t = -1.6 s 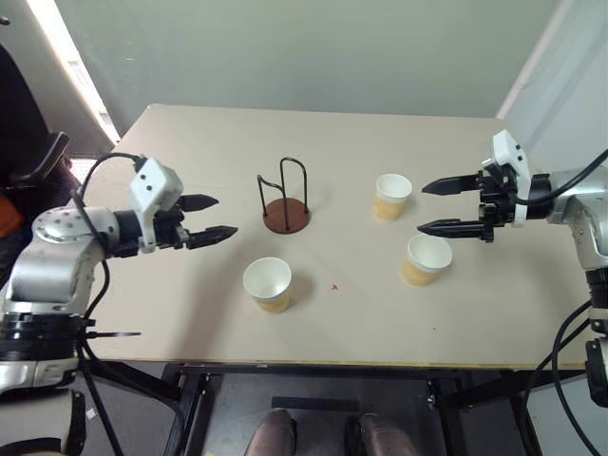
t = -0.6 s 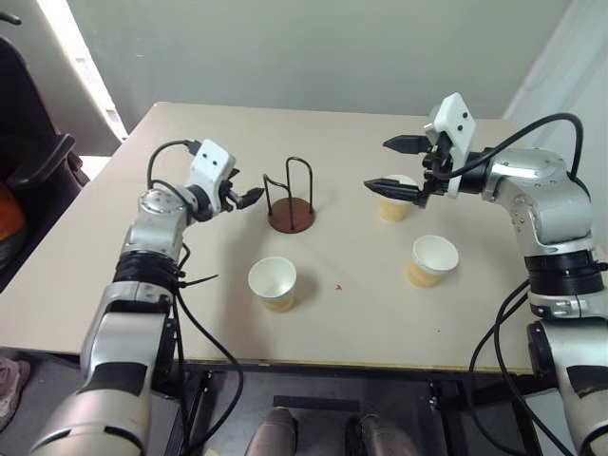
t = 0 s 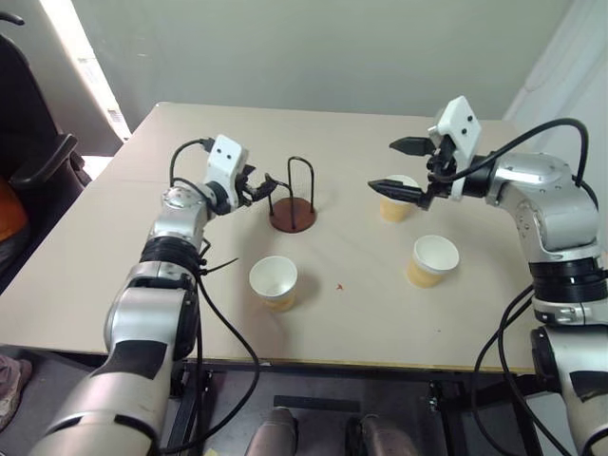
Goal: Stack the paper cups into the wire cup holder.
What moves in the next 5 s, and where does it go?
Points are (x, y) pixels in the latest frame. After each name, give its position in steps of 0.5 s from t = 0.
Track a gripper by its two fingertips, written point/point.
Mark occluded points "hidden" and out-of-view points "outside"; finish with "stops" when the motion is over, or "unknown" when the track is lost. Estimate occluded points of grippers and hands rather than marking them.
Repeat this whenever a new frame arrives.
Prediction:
wire cup holder with wooden base: (292, 203) (304, 204) (321, 216) (351, 278) (358, 291) (358, 291) (354, 294) (351, 293) stops
yellow paper cup: (432, 261) (435, 262) (436, 262) (434, 259) (434, 258) (434, 259) (428, 258) (424, 246) (361, 230) (368, 247) (359, 263)
yellow paper cup: (398, 198) (401, 198) (402, 198) (400, 198) (399, 198) (399, 198) (393, 197) (389, 196) stops
left gripper: (257, 168)/(278, 183) (280, 171)/(290, 180) (305, 184)/(306, 189) (341, 240)/(342, 244) (349, 247)/(353, 263) (339, 238)/(343, 279) (286, 219)/(290, 267) (267, 224)/(270, 276) (265, 232)/(270, 281) (265, 237)/(270, 286) (277, 218)/(287, 260)
right gripper: (389, 145)/(368, 183) (398, 159)/(381, 199) (405, 177)/(394, 221) (400, 219)/(400, 264) (406, 229)/(405, 274) (423, 242)/(423, 283) (420, 256)/(421, 282) (430, 247)/(423, 257) (381, 231)/(372, 250) (380, 249)/(373, 265) (380, 220)/(373, 240)

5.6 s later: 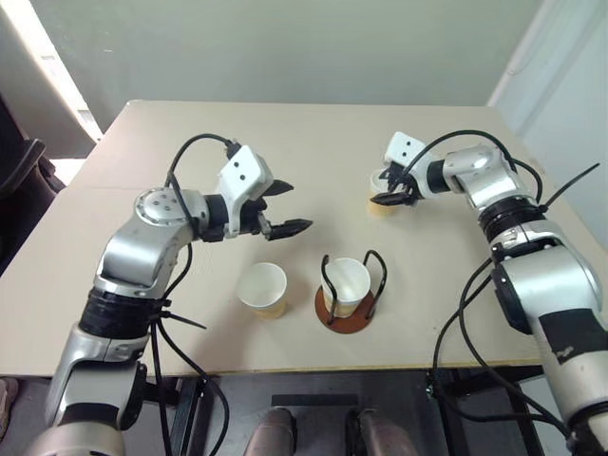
yellow paper cup: (386, 192) (389, 194) (384, 184) (368, 190) (356, 232) (351, 257) (345, 273) (346, 273) (348, 273) (351, 273) (355, 274)
yellow paper cup: (264, 290) (267, 287) (266, 287) (265, 286) (264, 282) (264, 282) (264, 283) (262, 283) (265, 256) (309, 212) (343, 231)
left gripper: (295, 188)/(313, 222) (285, 196)/(303, 232) (270, 198)/(286, 237) (250, 204)/(262, 249) (248, 218)/(257, 264) (245, 223)/(254, 268) (252, 232)/(258, 273) (261, 248)/(267, 275) (274, 228)/(279, 240) (324, 184)/(328, 194) (361, 205)/(364, 217)
right gripper: (378, 177)/(370, 199) (384, 183)/(376, 200) (386, 182)/(382, 192) (378, 195)/(374, 205) (366, 239)/(363, 250) (356, 245)/(367, 271) (337, 213)/(357, 263) (328, 184)/(332, 236) (353, 190)/(360, 245) (394, 199)/(405, 254) (412, 198)/(418, 253)

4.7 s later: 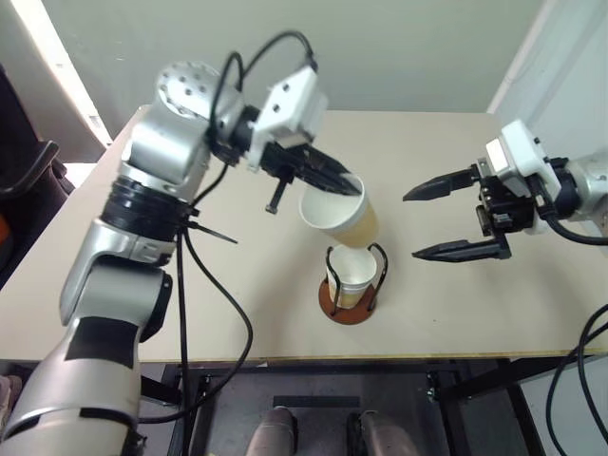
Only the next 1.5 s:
yellow paper cup: (350, 279) (355, 281) (362, 282) (364, 283)
yellow paper cup: (351, 273) (357, 275) (365, 276) (367, 276)
yellow paper cup: (339, 211) (345, 245) (359, 253) (366, 255)
left gripper: (358, 183)/(362, 194) (363, 219)/(366, 232) (379, 227)/(367, 251) (404, 200)/(390, 233)
right gripper: (402, 199)/(411, 255) (419, 197)/(423, 252) (418, 202)/(420, 257) (414, 200)/(416, 254)

